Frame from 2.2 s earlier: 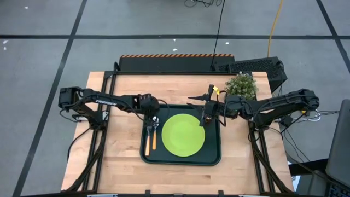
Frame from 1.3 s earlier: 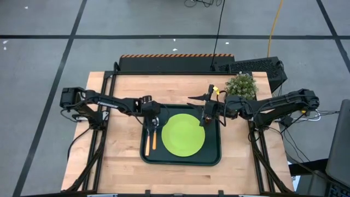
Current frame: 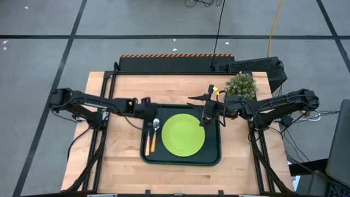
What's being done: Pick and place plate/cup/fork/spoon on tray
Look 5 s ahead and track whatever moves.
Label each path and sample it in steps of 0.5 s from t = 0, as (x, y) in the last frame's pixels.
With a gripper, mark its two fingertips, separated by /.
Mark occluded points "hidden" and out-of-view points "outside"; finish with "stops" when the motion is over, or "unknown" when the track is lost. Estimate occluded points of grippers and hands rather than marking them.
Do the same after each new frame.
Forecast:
spoon with wooden handle: (155, 135) (155, 135) (155, 135) (155, 135) (155, 135) (155, 135) (156, 135) (163, 136) stops
robot's left gripper: (157, 114)/(157, 118) (151, 133)/(151, 136) (152, 137)/(151, 140) (153, 137)/(153, 140) (154, 138)/(154, 142) (154, 138)/(153, 142) (155, 139)/(154, 142) (154, 141)/(153, 144) (156, 130)/(156, 133) (157, 123)/(158, 126) (155, 119)/(156, 122)
robot's right gripper: (187, 103)/(189, 98) (187, 102)/(189, 98) (187, 103)/(189, 98) (187, 103)/(189, 98) (187, 103)/(189, 98) (187, 103)/(189, 98) (187, 103)/(189, 98) (187, 103)/(189, 98) (188, 106)/(189, 101) (201, 128)/(201, 124) (209, 145)/(209, 142)

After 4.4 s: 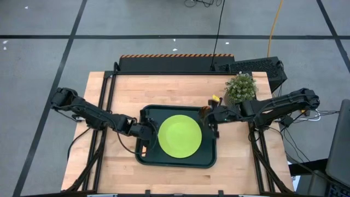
robot's left gripper: (158, 124)/(158, 127) (155, 120)/(156, 123) (155, 115)/(156, 119) (155, 116)/(156, 119) (155, 117)/(155, 120) (154, 117)/(155, 120) (155, 114)/(155, 118) (163, 120)/(163, 123) (160, 118)/(160, 121) (154, 116)/(154, 119) (153, 117)/(154, 119)
robot's right gripper: (199, 122)/(199, 118) (208, 145)/(208, 142) (212, 141)/(212, 141) (214, 139)/(214, 139) (208, 142)/(208, 142) (213, 170)/(213, 170) (211, 169)/(211, 169) (206, 166)/(206, 166) (207, 159)/(207, 159) (207, 158)/(207, 158) (207, 158)/(206, 156)

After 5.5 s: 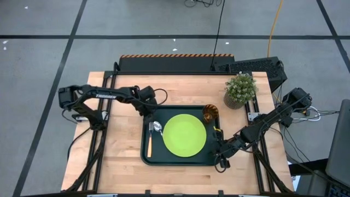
spoon with wooden handle: (165, 136) (160, 137) (159, 137) stops
robot's left gripper: (153, 120)/(154, 122) (153, 120)/(154, 122) (154, 120)/(155, 122) (155, 119)/(156, 121) (155, 118)/(156, 120) (156, 119)/(157, 121) (156, 121)/(157, 123) (156, 122)/(157, 125) (159, 119)/(159, 121) (159, 102)/(159, 105) (149, 102)/(149, 105)
robot's right gripper: (209, 155)/(208, 153) (209, 156)/(208, 154) (209, 156)/(208, 154) (209, 156)/(208, 154) (209, 156)/(208, 154) (209, 156)/(208, 154) (209, 156)/(208, 154) (209, 156)/(208, 154) (208, 155)/(208, 153) (207, 143)/(207, 141) (217, 127)/(217, 125)

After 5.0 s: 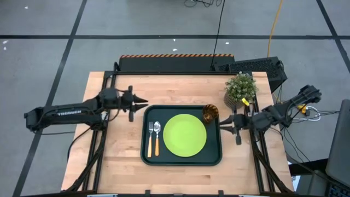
robot's left gripper: (149, 102)/(149, 105) (140, 105)/(141, 108) (140, 109)/(141, 112) (141, 118)/(141, 118) (141, 121)/(141, 121) (142, 118)/(142, 118) (142, 116)/(142, 116) (140, 116)/(140, 116) stops

